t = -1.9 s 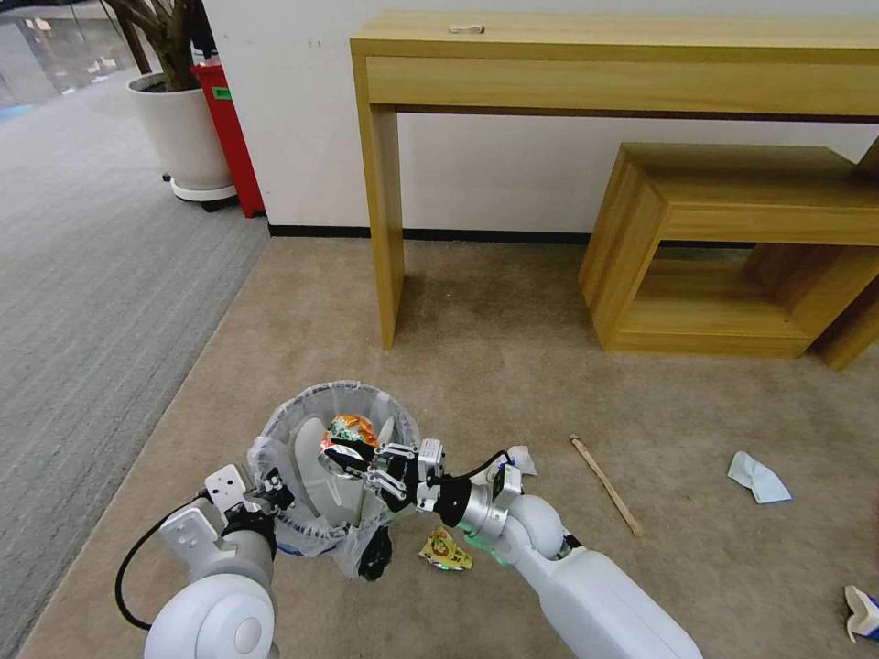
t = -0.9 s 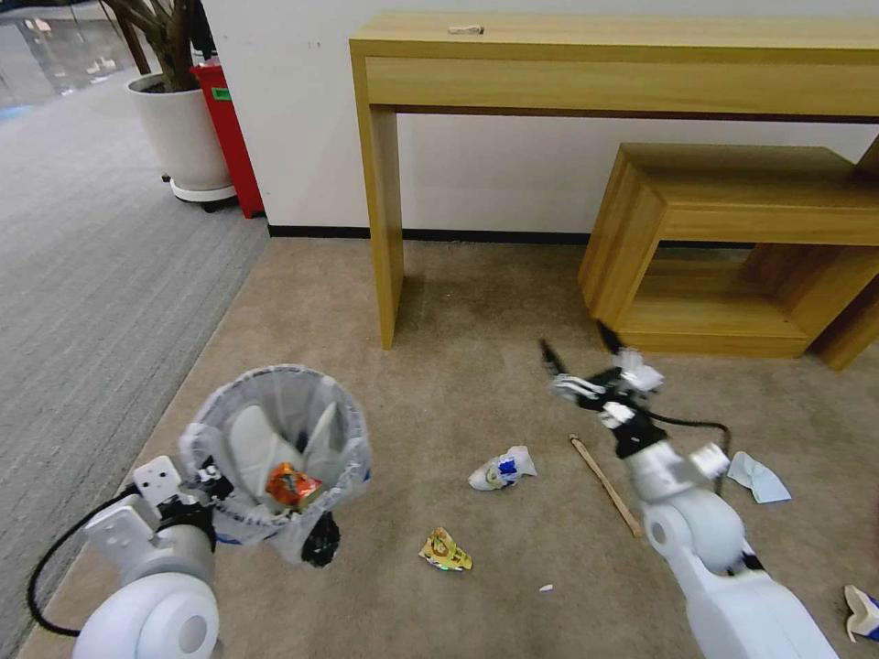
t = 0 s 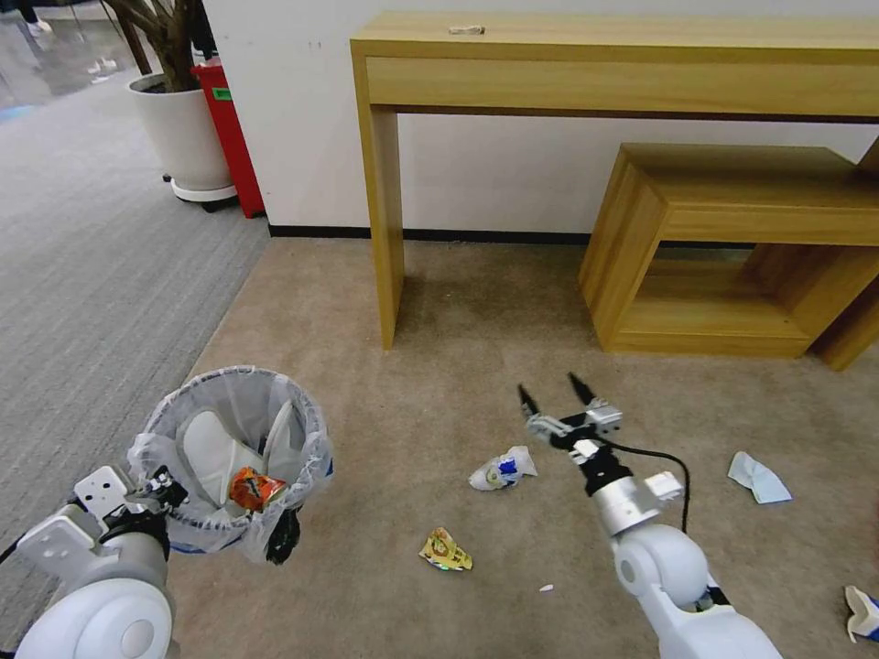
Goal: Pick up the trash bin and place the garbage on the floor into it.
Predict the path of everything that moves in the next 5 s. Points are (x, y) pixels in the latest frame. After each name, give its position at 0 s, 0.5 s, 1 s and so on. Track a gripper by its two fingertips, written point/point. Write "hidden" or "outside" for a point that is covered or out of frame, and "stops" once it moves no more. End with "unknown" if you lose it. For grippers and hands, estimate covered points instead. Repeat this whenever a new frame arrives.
trash bin with plastic liner: (232, 461) (233, 468) (234, 470) (238, 470) (240, 470) (262, 475) (311, 482) (349, 483) (339, 478) (308, 468) (289, 466)
orange snack wrapper: (255, 489) (254, 497) (254, 498) (260, 497) (263, 498) (281, 504) (327, 509) (363, 508) (353, 504) (325, 495) (307, 494)
yellow snack wrapper: (445, 551) (445, 551) (445, 551) (445, 550) (448, 543) (424, 483) (373, 438) (333, 433) (330, 456) (303, 456) (285, 454)
robot's left gripper: (165, 471)/(165, 471) (164, 477)/(164, 477) (165, 479)/(166, 479) (171, 477)/(172, 477) (175, 478)/(176, 477) (190, 479)/(191, 479) (265, 484)/(265, 484) (285, 480)/(286, 480) (284, 479)/(285, 479) (235, 468)/(235, 467) (218, 465)/(218, 465)
robot's right gripper: (564, 380)/(514, 392) (487, 468)/(446, 492) (477, 510)/(438, 531) (466, 521)/(435, 540) (459, 532)/(450, 538) (442, 491)/(442, 491) (395, 365)/(394, 365) (344, 423)/(342, 427) (381, 406)/(369, 441) (580, 318)/(530, 332) (669, 346)/(609, 348)

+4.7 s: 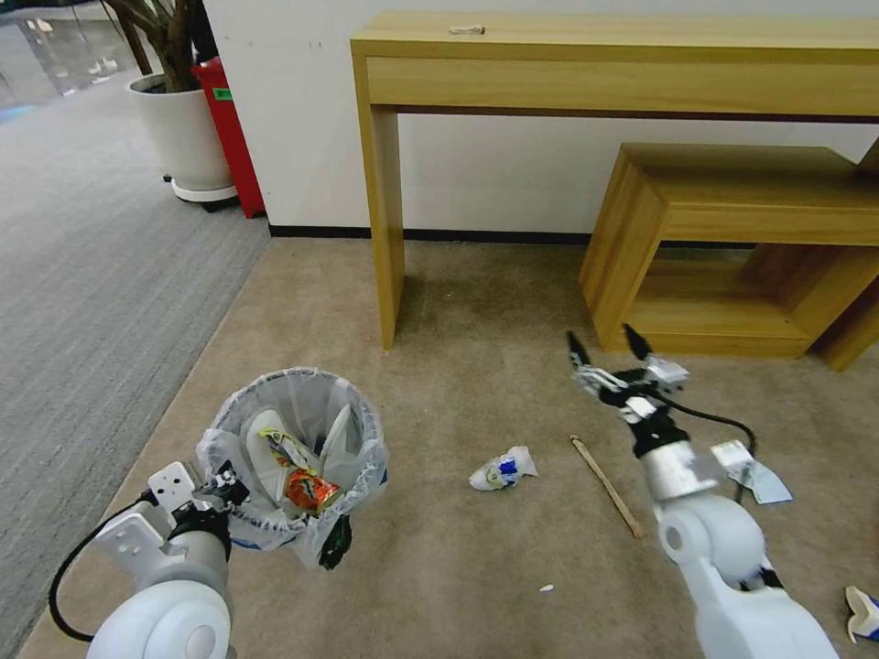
trash bin with plastic liner: (294, 464) (286, 467) (279, 470) (277, 471) (277, 471) (278, 472) (281, 474) (299, 480) (318, 481) (330, 481) (327, 479)
orange snack wrapper: (312, 491) (305, 495) (298, 498) (296, 499) (296, 499) (296, 500) (297, 502) (316, 508) (333, 508) (344, 508) hidden
yellow snack wrapper: (290, 452) (282, 455) (275, 459) (273, 460) (272, 460) (273, 461) (275, 462) (294, 468) (313, 468) stops
white and blue plastic bag: (503, 468) (503, 468) (503, 468) (503, 468) (503, 468) (504, 464) (506, 452) (486, 363) (410, 377) (362, 424) (339, 451)
robot's left gripper: (228, 466)/(228, 466) (214, 467)/(214, 466) (211, 474)/(211, 474) (213, 474)/(213, 474) (209, 476)/(209, 476) (211, 476)/(212, 476) (213, 476)/(213, 476) (236, 485)/(237, 485) (260, 481)/(260, 481) (268, 477)/(268, 477) (268, 479)/(269, 479)
robot's right gripper: (634, 330)/(577, 337) (667, 348)/(607, 349) (621, 389)/(572, 378) (553, 471)/(514, 445) (534, 477)/(496, 455) (517, 471)/(494, 459) (504, 460)/(502, 459) (491, 355)/(491, 355) (405, 357)/(405, 357) (359, 429)/(357, 432) (368, 426)/(349, 461)

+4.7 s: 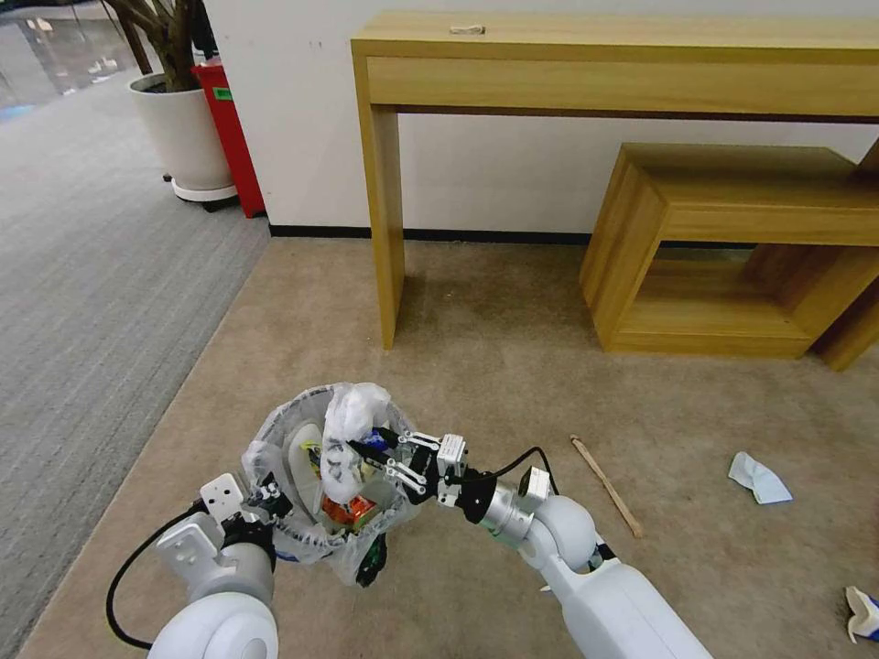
trash bin with plastic liner: (334, 481) (323, 478) (313, 475) (305, 474) (302, 475) (299, 476) (296, 479) (293, 482) stops
yellow snack wrapper: (324, 465) (315, 463) (306, 461) (299, 460) (295, 460) (291, 460) (288, 462) (286, 465) stops
white and blue plastic bag: (353, 441) (330, 458) (306, 474) (291, 485) (287, 485) (284, 486) (280, 488) stops
robot's left gripper: (271, 478)/(271, 478) (266, 479)/(267, 479) (255, 480)/(256, 479) (242, 473)/(242, 473) (234, 474)/(235, 474) (231, 477)/(232, 477) (230, 480)/(230, 480) (230, 482)/(230, 482) (225, 485)/(225, 484) stops
robot's right gripper: (361, 430)/(353, 444) (377, 424)/(351, 475) (454, 361)/(412, 405) (686, 354)/(624, 354) (705, 371)/(641, 369) (636, 401)/(582, 404) (589, 449)/(544, 462) (599, 442)/(557, 452) (613, 453)/(571, 462) (624, 469)/(585, 475) (611, 476)/(597, 479)

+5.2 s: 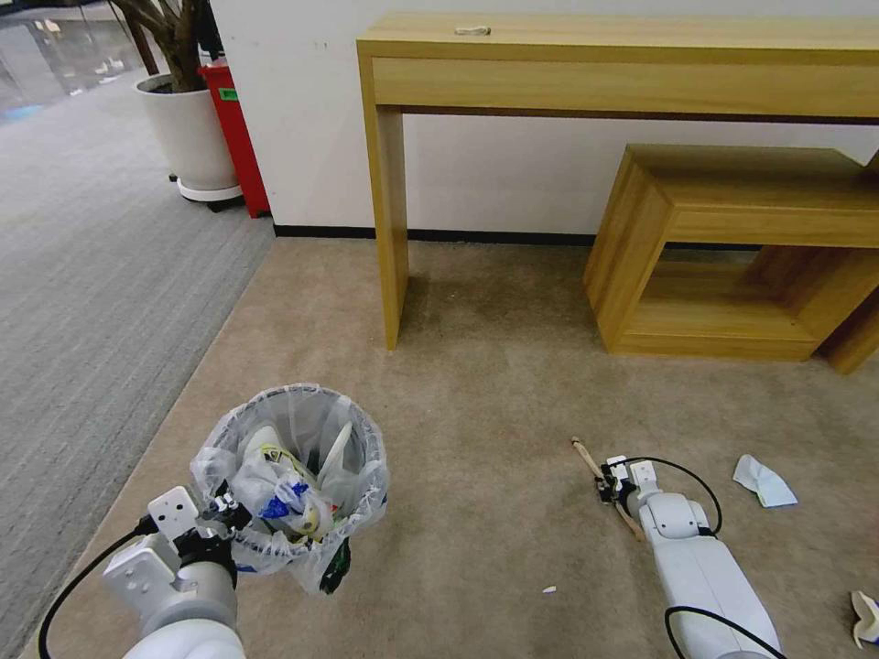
trash bin with plastic liner: (291, 483) (294, 483) (320, 487) (347, 490) (355, 488) (338, 482) (319, 475) (286, 466) (265, 468) (259, 461) (258, 456)
yellow snack wrapper: (283, 467) (282, 467) (308, 468) (335, 470) (344, 469) hidden hidden hidden hidden hidden hidden
white and blue plastic bag: (276, 491) (276, 493) (303, 494) (330, 495) (338, 493) (321, 488) (302, 483) (270, 475) (249, 479) (244, 472) (245, 467)
long brown paper-wrapped stick: (608, 489) (589, 461) (496, 437) (404, 413) (360, 416) (340, 432) (318, 447) (284, 448) (264, 452) (258, 446) (258, 440)
robot's left gripper: (223, 485)/(224, 485) (225, 485)/(226, 485) (275, 485)/(275, 484) (295, 484)/(295, 484) (293, 481)/(293, 481) (289, 481)/(290, 481) (270, 474)/(270, 474) (219, 467)/(219, 467) (201, 467)/(201, 467) (187, 463)/(187, 463) (195, 457)/(195, 457)
robot's right gripper: (608, 480)/(601, 482) (595, 464)/(595, 464) (454, 314)/(453, 314) (357, 394)/(356, 394) (359, 421)/(359, 422) (361, 422)/(352, 451) (507, 302)/(464, 333) (762, 322)/(682, 323) (867, 332)/(768, 328) outside/(794, 317) outside/(783, 318)

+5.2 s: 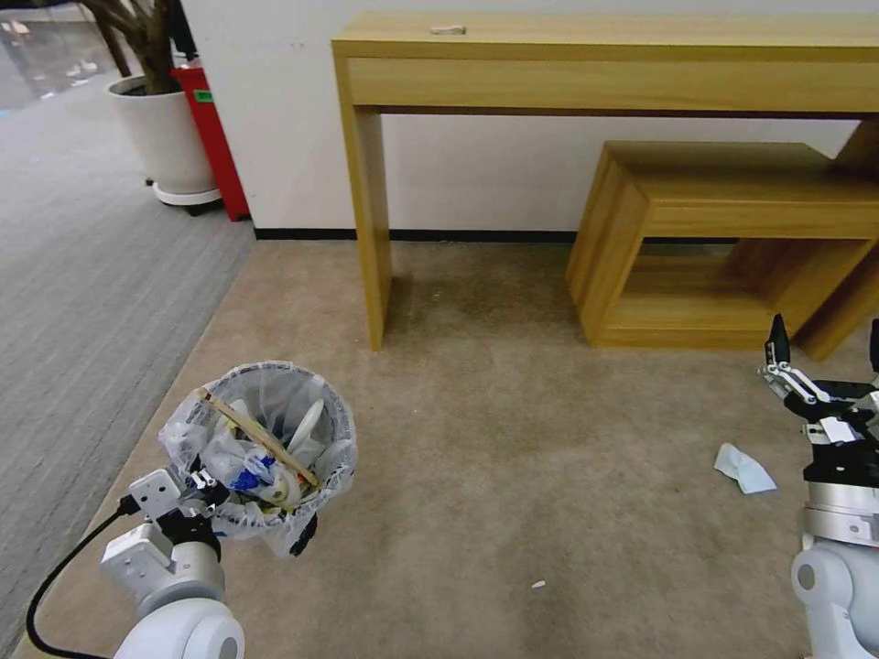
trash bin with plastic liner: (260, 454) (261, 449) (260, 447) (257, 445) (253, 443) (250, 442) stops
white and blue plastic bag: (246, 465) (247, 460) (245, 458) (242, 456) (238, 454) (235, 453) stops
long brown paper-wrapped stick: (260, 438) (260, 432) (257, 430) (254, 428) (251, 426) (248, 424) stops
red and white paper carton: hidden (765, 629) (679, 560) (636, 531) (604, 512) (578, 498) (579, 502) (579, 506) (586, 534) (600, 584) (599, 580)
robot's left gripper: (196, 457)/(196, 456) (197, 451)/(197, 451) (194, 449)/(194, 449) (192, 449)/(192, 449) (187, 447)/(187, 447) (183, 441)/(184, 441) (179, 433)/(180, 433) (181, 437)/(181, 437) (179, 440)/(179, 440) stops
robot's right gripper: (877, 325)/(779, 320) (859, 333)/(763, 328) (850, 337)/(755, 333) (843, 338)/(749, 335) (824, 354)/(734, 351) (786, 376)/(703, 376) (777, 392)/(699, 390) (785, 393)/(707, 390) (785, 393)/(707, 390) (781, 391)/(703, 389) (675, 457)/(618, 456)

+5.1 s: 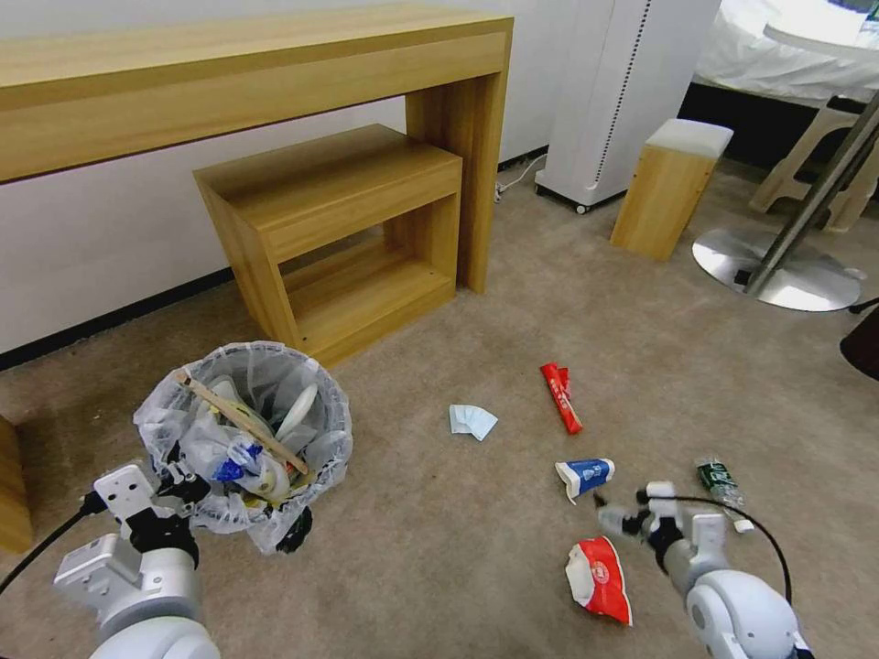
trash bin with plastic liner: (244, 442) (245, 442) (246, 442) (258, 447) (281, 457) (322, 470) (363, 482) (369, 484) (366, 483) (366, 486) (369, 493)
white and blue plastic bag: (228, 454) (229, 454) (230, 453) (243, 460) (267, 470) (306, 480) (345, 490) (350, 491) (347, 489) (346, 492) (347, 498)
long brown paper-wrapped stick: (243, 421) (244, 421) (244, 421) (257, 429) (281, 442) (322, 452) (363, 463) (368, 465) (365, 464) (363, 467) (365, 474)
red and white paper carton: (599, 579) (599, 579) (599, 579) (577, 526) (534, 453) (466, 446) (398, 438) (386, 453) (389, 474) (388, 482) (383, 474)
robot's left gripper: (175, 443)/(175, 443) (172, 443)/(173, 443) (174, 442)/(175, 441) (179, 443)/(179, 443) (228, 458)/(229, 458) (298, 471)/(299, 471) (312, 472)/(312, 472) (308, 472)/(308, 471) (300, 469)/(300, 469) (306, 472)/(306, 472) (301, 478)/(301, 478)
robot's right gripper: (651, 491)/(597, 491) (618, 547)/(569, 552) (600, 563)/(571, 567) (587, 557)/(584, 558) (538, 422)/(537, 422) (444, 421)/(444, 421) (402, 450)/(402, 451) (394, 438)/(389, 451) (418, 417)/(401, 466) (417, 401)/(392, 454) (423, 406)/(397, 457)

